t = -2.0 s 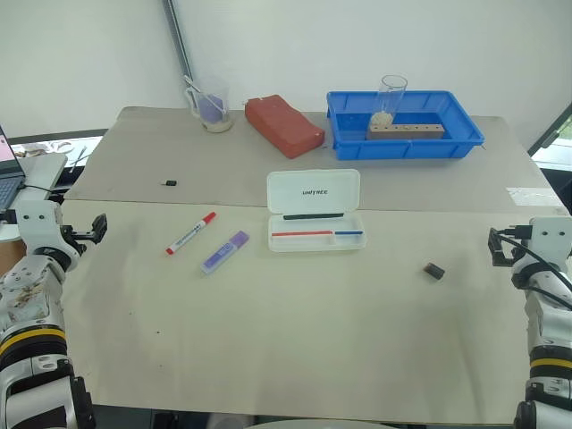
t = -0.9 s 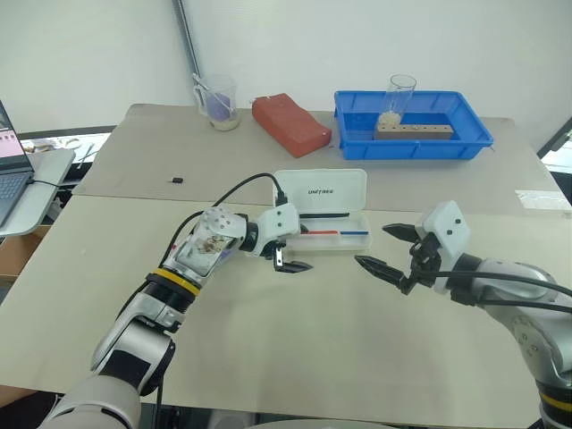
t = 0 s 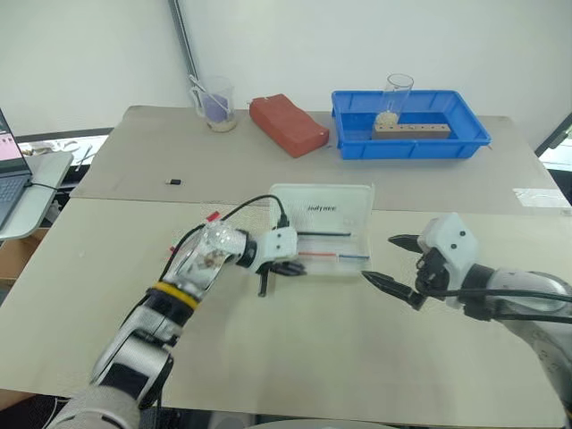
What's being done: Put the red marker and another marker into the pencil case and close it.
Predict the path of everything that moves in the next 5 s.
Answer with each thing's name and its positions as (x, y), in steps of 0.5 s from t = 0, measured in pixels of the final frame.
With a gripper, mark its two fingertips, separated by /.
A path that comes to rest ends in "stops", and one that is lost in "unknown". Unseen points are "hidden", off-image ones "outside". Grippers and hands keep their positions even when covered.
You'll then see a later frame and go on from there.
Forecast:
translucent white pencil case: (321, 231) (319, 252) stops
red and white marker: (198, 231) (198, 231) (198, 231) (198, 231) (198, 231) (194, 228) (203, 165) (243, 199) (283, 232) (315, 259) (315, 259)
left gripper: (305, 267)/(307, 273) (307, 290)/(307, 298) (300, 253)/(299, 297) (233, 231)/(246, 261) (181, 221)/(205, 240) (188, 231)/(193, 235) (194, 167)/(200, 176) (235, 193)/(239, 213) (277, 219)/(277, 250) (313, 230)/(313, 269) (248, 232)/(263, 262)
right gripper: (388, 239)/(361, 272) (374, 258)/(353, 293) (374, 247)/(353, 282) (328, 213)/(308, 255) (282, 182)/(264, 232) (274, 171)/(254, 218) (324, 219)/(306, 258) (341, 230)/(320, 267) (358, 241)/(334, 276) (370, 249)/(344, 283) (323, 238)/(307, 280)

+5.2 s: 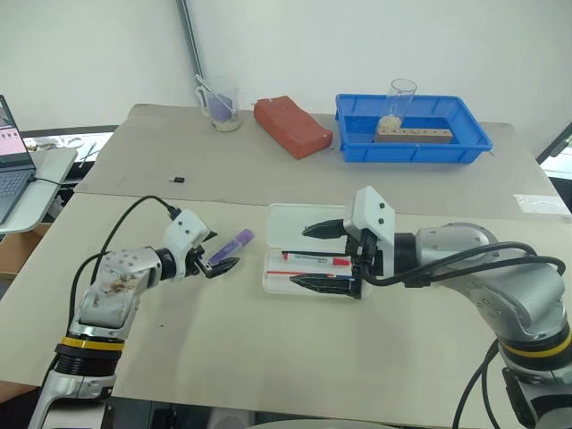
purple highlighter marker: (231, 249) (228, 245) (251, 250) (292, 268) (303, 279) stops
small dark eraser: hidden hidden hidden hidden hidden hidden (434, 271) (410, 272) (382, 273) (359, 276) (351, 284)
left gripper: (217, 233)/(240, 258) (217, 240)/(233, 255) (243, 245)/(250, 259) (284, 259)/(285, 277) (297, 263)/(296, 290) (296, 256)/(293, 297) (327, 226)/(322, 280) (324, 233)/(319, 288) (315, 247)/(310, 301) (309, 258)/(305, 312) (303, 255)/(300, 309)
right gripper: (301, 233)/(290, 278) (308, 234)/(295, 278) (334, 242)/(319, 283) (365, 251)/(344, 289) (372, 253)/(347, 289) (381, 254)/(357, 288) (442, 255)/(419, 282) (420, 260)/(405, 280) (384, 266)/(377, 279) (356, 273)/(354, 281) (349, 269)/(346, 285)

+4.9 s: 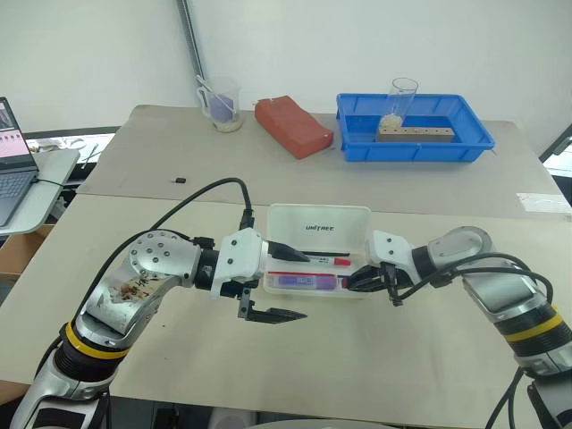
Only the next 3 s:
translucent white pencil case: (317, 251) (317, 251) (317, 251) (317, 251) (318, 260) (318, 268) (317, 273)
left gripper: (311, 261)/(307, 315) (280, 239)/(278, 290) (269, 172)/(270, 174) (272, 201)/(273, 206) (273, 209)/(275, 226) (270, 215)/(275, 246) (249, 223)/(259, 259)
right gripper: (348, 280)/(346, 287) (354, 240)/(348, 282) (358, 200)/(335, 238) (353, 191)/(327, 234) (361, 200)/(337, 241) (370, 219)/(351, 257) (385, 231)/(368, 266)

